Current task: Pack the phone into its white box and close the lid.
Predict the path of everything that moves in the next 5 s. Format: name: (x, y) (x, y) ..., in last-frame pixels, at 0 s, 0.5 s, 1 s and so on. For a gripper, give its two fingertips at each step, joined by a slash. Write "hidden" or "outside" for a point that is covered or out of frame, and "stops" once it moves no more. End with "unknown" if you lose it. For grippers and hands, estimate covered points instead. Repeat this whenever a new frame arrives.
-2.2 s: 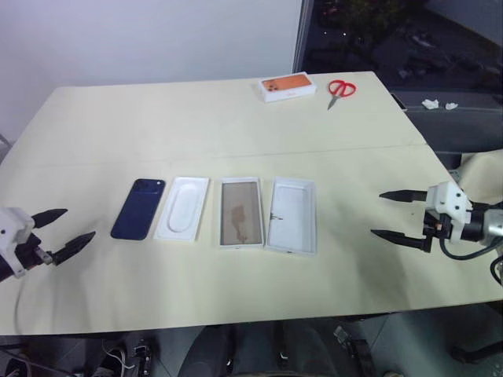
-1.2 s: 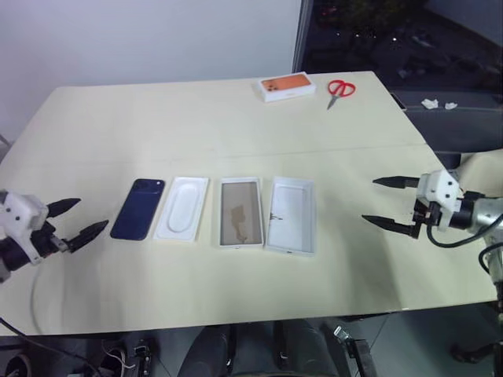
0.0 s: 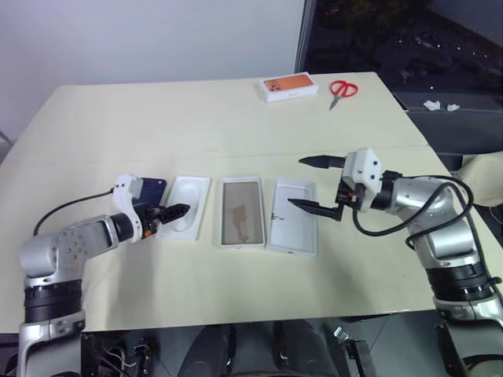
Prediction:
white moulded insert tray: (183, 208) (187, 208) (191, 209) (205, 208) (221, 207) (237, 207) (242, 210) (242, 210) (240, 210) (238, 212) (237, 214)
left gripper: (190, 207)/(167, 210) (186, 206)/(171, 212) (181, 211)/(176, 214) (193, 210)/(188, 213) (209, 208)/(204, 211) (225, 207)/(219, 210) (227, 196)/(216, 203) (210, 196)/(197, 196) (188, 200)/(176, 190) (186, 197)/(172, 185) (185, 195)/(172, 183)
right gripper: (288, 200)/(299, 161) (287, 200)/(299, 162) (286, 199)/(298, 160) (289, 206)/(299, 166) (294, 215)/(301, 175) (298, 224)/(303, 183) (295, 219)/(301, 180) (273, 218)/(279, 184) (246, 218)/(252, 191) (235, 226)/(238, 202) (240, 224)/(242, 201)

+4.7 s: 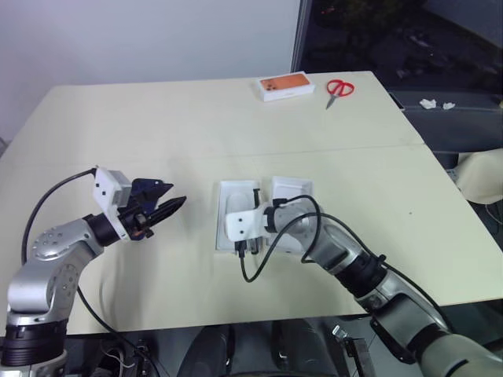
dark blue phone: (138, 209) (138, 209) (138, 209) (138, 209) (138, 209) (136, 208) (154, 212) (162, 213) (168, 215) (164, 211) (161, 208)
left gripper: (187, 197)/(174, 185) (184, 194)/(172, 182) (186, 195)/(172, 183) (182, 195)/(169, 184) (154, 195)/(143, 193) (128, 200)/(121, 204) (141, 206)/(135, 211) (150, 210)/(144, 215) (158, 212)/(152, 219) (167, 213)/(155, 222) (167, 213)/(158, 220)
right gripper: (235, 232)/(237, 208) (242, 222)/(245, 199) (242, 222)/(244, 199) (236, 217)/(234, 196) (218, 214)/(217, 192) (198, 217)/(202, 193) (196, 220)/(200, 196) (187, 228)/(188, 206) (182, 228)/(185, 206) stops

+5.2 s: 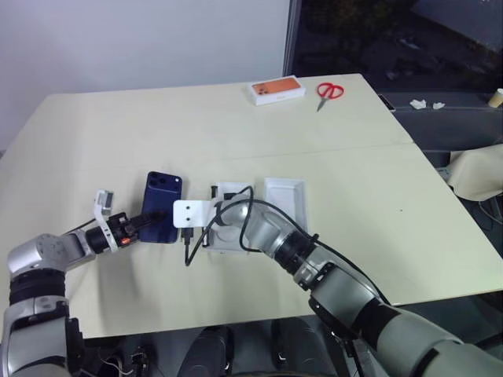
dark blue phone: (160, 207) (181, 204) (206, 200) (220, 195) (193, 193) (172, 192) (166, 194) stops
white moulded insert tray: (231, 216) (232, 215) (234, 214) (236, 214) (238, 213) (241, 213) (238, 213) (237, 214) (237, 214) (231, 212) (225, 208)
white box base with brown interior: (231, 218) (232, 217) (234, 216) (236, 215) (238, 215) (241, 214) (238, 215) (237, 215) (237, 215) (231, 213) (225, 209)
left gripper: (167, 213)/(160, 219) (186, 209)/(179, 215) (210, 205)/(203, 211) (224, 199)/(218, 205) (198, 198)/(191, 204) (178, 197)/(172, 203) (173, 199)/(166, 204) stops
right gripper: (182, 229)/(185, 207) (217, 231)/(219, 203) (260, 234)/(262, 199) (282, 237)/(284, 198) (247, 237)/(253, 200) (222, 247)/(231, 212) (230, 254)/(233, 227) (233, 256)/(234, 235) (233, 253)/(233, 239) (230, 248)/(230, 239) (222, 245)/(224, 233)

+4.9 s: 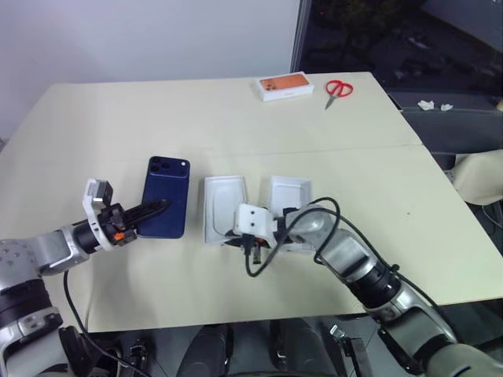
dark blue phone: (164, 197) (167, 198) (185, 199) (207, 202) (220, 200) (223, 205) (224, 206) (222, 206) (222, 206) (223, 206) (233, 210)
left gripper: (171, 202)/(164, 207) (172, 203)/(166, 208) (190, 204)/(184, 209) (212, 204)/(204, 210) (215, 190)/(201, 201) (204, 182)/(193, 191) (208, 192)/(196, 188) (209, 198)/(203, 196) (210, 204)/(205, 203) (199, 208)/(194, 207) (212, 213)/(207, 212)
right gripper: (224, 243)/(225, 235) (214, 256)/(221, 226) (240, 229)/(245, 202) (271, 215)/(276, 188) (262, 211)/(269, 185) (250, 200)/(260, 175) (243, 200)/(252, 174) (234, 194)/(238, 190) (235, 206)/(239, 204) (247, 208)/(250, 207) (253, 219)/(256, 217)

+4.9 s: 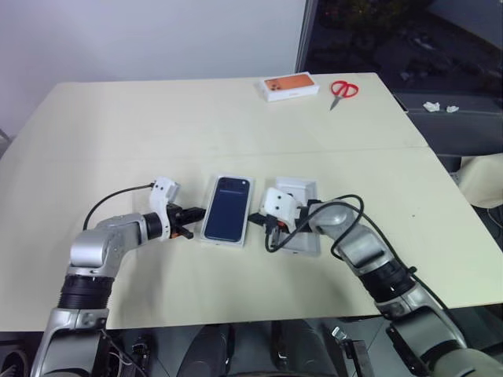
dark blue phone: (228, 209) (252, 214) (255, 217) (257, 220) (259, 221) (259, 221) (265, 221) stops
white moulded insert tray: (228, 210) (252, 215) (255, 218) (258, 220) (259, 221) (259, 221) (265, 221) stops
white box base with brown interior: (228, 210) (252, 216) (255, 218) (258, 221) (260, 222) (260, 222) (265, 222) stops
white box lid: (296, 217) (320, 218) (324, 218) (328, 217) (330, 217) (330, 217) (332, 217) (333, 217) (334, 217) stops
left gripper: (207, 212)/(202, 210) (231, 218)/(226, 217) (233, 220)/(224, 215) (235, 222)/(221, 213) (235, 223)/(219, 212) (228, 223)/(221, 218) (242, 219)/(238, 216) (246, 216)/(241, 213) (243, 220)/(237, 216) (225, 219)/(217, 212) (208, 218)/(197, 207)
right gripper: (248, 218)/(251, 216) (273, 223)/(276, 221) (276, 224)/(281, 210) (279, 224)/(286, 198) (280, 225)/(288, 195) (282, 220)/(284, 209) (288, 232)/(287, 222) (287, 232)/(289, 222) (290, 223)/(291, 211) (293, 223)/(298, 207) (296, 223)/(304, 203)

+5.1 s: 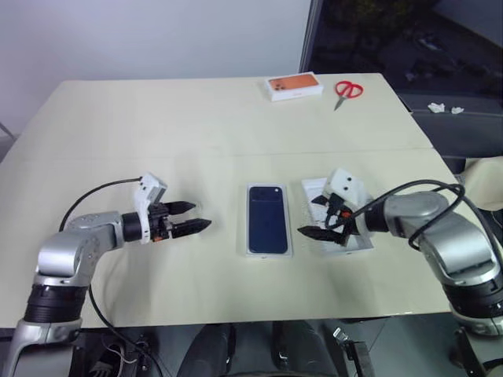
white box lid: (336, 216) (336, 215) (334, 215) (332, 214) (326, 198) (304, 182) (265, 194) (226, 207) (226, 208) (227, 210) (231, 210)
left gripper: (211, 221)/(196, 205) (204, 231)/(193, 202) (208, 230)/(196, 198) (212, 229)/(199, 196) (212, 226)/(199, 194) (208, 218)/(193, 189) (201, 211)/(185, 185) (195, 203)/(177, 181) (203, 207)/(190, 190) (212, 211)/(204, 202) (223, 215)/(219, 214)
right gripper: (297, 229)/(310, 201) (298, 227)/(319, 209) (296, 228)/(319, 214) (301, 229)/(315, 218) (305, 213)/(309, 207) (288, 186)/(292, 186) (254, 191)/(259, 194) (220, 196)/(225, 201) (223, 194)/(228, 203) (227, 195)/(234, 207) (232, 192)/(240, 209)

